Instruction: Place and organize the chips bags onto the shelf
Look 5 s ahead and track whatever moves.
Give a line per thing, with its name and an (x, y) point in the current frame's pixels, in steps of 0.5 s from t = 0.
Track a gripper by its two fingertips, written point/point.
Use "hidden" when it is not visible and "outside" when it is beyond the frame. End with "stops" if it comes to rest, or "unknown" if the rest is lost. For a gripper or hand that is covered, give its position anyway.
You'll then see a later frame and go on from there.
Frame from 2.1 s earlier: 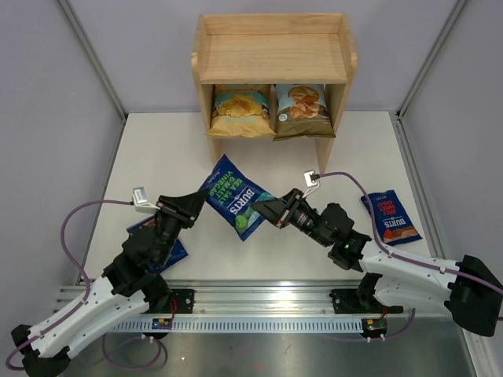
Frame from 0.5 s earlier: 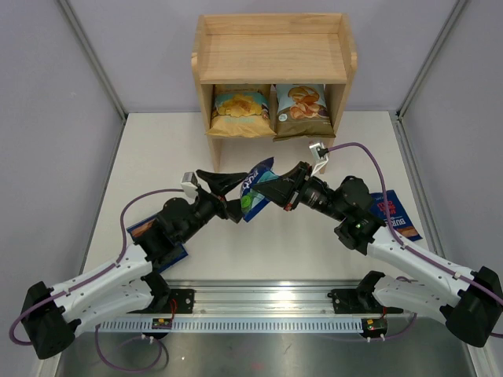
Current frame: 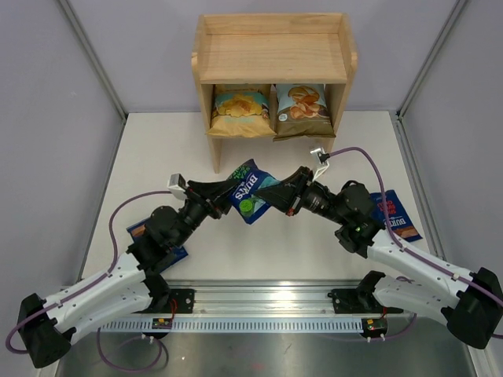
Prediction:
blue sea salt and vinegar chips bag: (252, 191) (246, 175) (247, 171) (244, 168) (249, 163) (263, 113) (252, 88) (256, 56) (290, 36) (304, 42) (310, 52)
robot's left gripper: (240, 185)/(238, 180) (233, 162)/(233, 162) (240, 167)/(242, 169) (238, 166)/(246, 174) (208, 156)/(232, 167) (163, 159)/(191, 157) (149, 167)/(178, 167) (151, 185)/(182, 188) (156, 186)/(187, 192) (159, 187)/(190, 194) (160, 188)/(192, 195)
robot's right gripper: (256, 190)/(256, 190) (257, 193)/(258, 190) (254, 190)/(251, 184) (246, 189)/(245, 188) (252, 187)/(251, 185) (263, 140)/(264, 141) (250, 107)/(251, 111) (250, 73)/(251, 79) (283, 36)/(286, 43) (298, 55)/(301, 62) (305, 56)/(311, 69)

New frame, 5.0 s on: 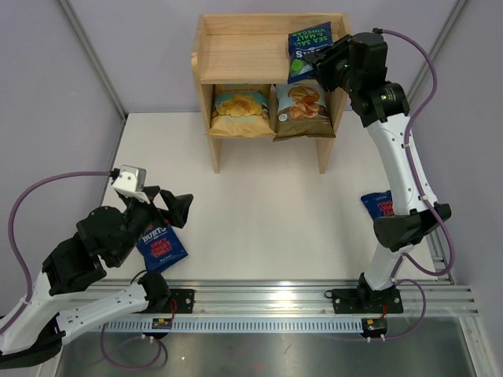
blue sea salt and vinegar chips bag: (310, 53) (321, 57) (321, 51) stops
blue spicy sweet chilli chips bag: (158, 241) (158, 241) (158, 241) (158, 241) (158, 241) (158, 241) (158, 241) (162, 236) (170, 227) (175, 220) (177, 216)
robot's left gripper: (161, 188)/(192, 195) (163, 188)/(194, 195) (162, 188)/(192, 196) (162, 188)/(192, 196) (165, 187)/(197, 191) (148, 184)/(182, 179) (120, 214)/(144, 193) (128, 250)/(143, 225) (147, 242)/(158, 221) (162, 231)/(167, 221) (166, 224)/(166, 224)
robot's right gripper: (306, 57)/(312, 69) (319, 66)/(321, 72) (318, 58)/(319, 65) (318, 54)/(323, 72) (322, 61)/(329, 84) (320, 77)/(332, 103) (307, 147)/(325, 155) (301, 179)/(315, 179) (300, 181)/(312, 179) (297, 179)/(308, 180) (297, 178)/(307, 180)

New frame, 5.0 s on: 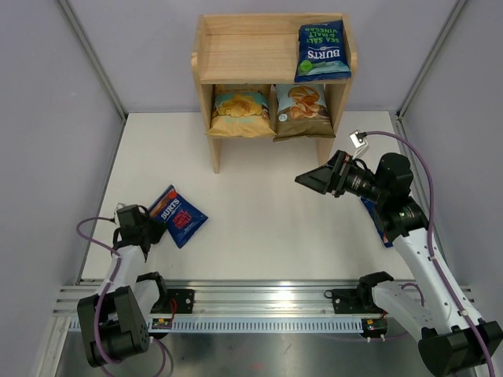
blue spicy sweet chilli chips bag: (177, 217) (182, 212) (196, 208) (207, 200) (211, 201) (213, 199) (236, 187) (259, 209) (271, 230) (275, 239) (273, 235)
robot's left gripper: (166, 225)/(166, 224) (171, 211)/(171, 211) (184, 203)/(184, 203) (196, 196)/(196, 196) (200, 194)/(200, 194) (203, 195)/(203, 195) (197, 195)/(209, 201) (216, 196)/(218, 208) (246, 219)/(237, 231) (262, 236)/(255, 243) (262, 229)/(261, 231)
robot's right gripper: (297, 178)/(307, 180) (270, 195)/(278, 202) (231, 217)/(241, 233) (218, 205)/(224, 222) (216, 200)/(221, 212) (220, 192)/(221, 195) (242, 181)/(242, 181) (267, 214)/(266, 212) (279, 236)/(278, 232) (283, 241)/(281, 237) (283, 237)/(280, 227)

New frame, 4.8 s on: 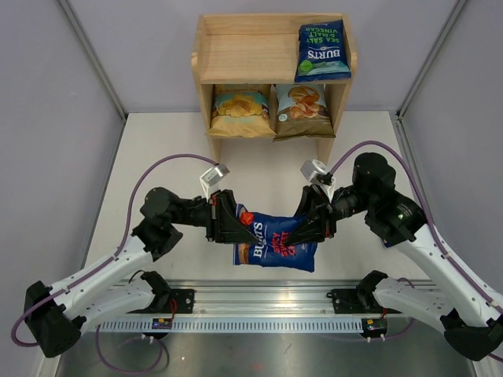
blue spicy sweet chilli chips bag: (275, 240) (268, 226) (264, 202) (245, 117) (238, 62) (238, 39) (252, 44) (268, 51) stops
robot's left gripper: (261, 237)/(259, 239) (255, 220)/(256, 222) (247, 203)/(249, 206) (229, 119)/(232, 120) (223, 70)/(225, 67) (229, 51)/(230, 47) (250, 60)/(251, 56) (264, 62)/(265, 58) (270, 67)/(276, 52) (261, 71)/(275, 41) (258, 74)/(267, 60)
robot's right gripper: (284, 242)/(281, 237) (282, 224)/(287, 207) (308, 189)/(324, 181) (337, 179)/(354, 175) (343, 181)/(360, 178) (342, 183)/(358, 180) (341, 185)/(357, 181) (348, 189)/(362, 184) (351, 192)/(365, 187) stops

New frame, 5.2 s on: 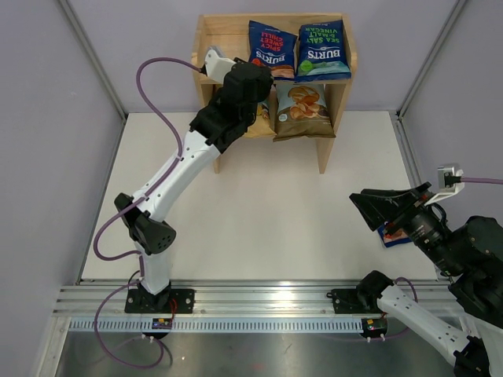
blue spicy sweet chilli chips bag: (391, 218) (391, 218) (391, 218) (391, 218) (391, 218) (391, 218) (391, 218) (390, 217) (388, 217) (373, 210) (320, 189)
robot's left gripper: (262, 73)/(265, 68) (271, 67)/(272, 65) (262, 74)/(278, 50) (249, 92)/(268, 67) (219, 106)/(241, 85) (205, 154)/(233, 151) (181, 199)/(210, 206) (179, 209)/(206, 217) (179, 209)/(207, 217) (180, 208)/(208, 214) (220, 206)/(242, 214)
robot's right gripper: (351, 193)/(362, 189) (351, 193)/(362, 189) (352, 194)/(363, 190) (347, 190)/(362, 187) (316, 180)/(346, 182) (341, 188)/(369, 194) (349, 199)/(375, 199) (366, 200)/(380, 199) (371, 203)/(371, 203) (363, 184)/(363, 184) (329, 175)/(329, 175)

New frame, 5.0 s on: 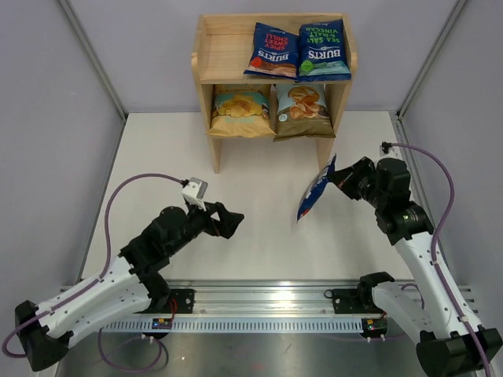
blue spicy sweet chilli chips bag: (316, 188) (306, 183) (303, 180) (301, 179) (291, 180) (271, 174) (286, 195) (293, 201) (297, 186) (293, 173) (293, 173)
robot's left gripper: (220, 206)/(243, 215) (250, 201)/(269, 224) (282, 198)/(302, 223) (288, 186)/(306, 203) (284, 196)/(287, 198) (250, 179)/(252, 181) (273, 204)/(273, 206) (281, 204)/(278, 211) (272, 193)/(267, 213) (279, 198)/(278, 217) (278, 184)/(280, 201)
robot's right gripper: (329, 175)/(329, 175) (320, 166)/(320, 166) (317, 161)/(317, 161) (314, 163)/(314, 163) (312, 167)/(312, 168) (307, 172)/(320, 173) (298, 195)/(302, 180) (299, 194)/(300, 190) (308, 178)/(308, 177) (306, 165)/(306, 165) (306, 166)/(305, 166)

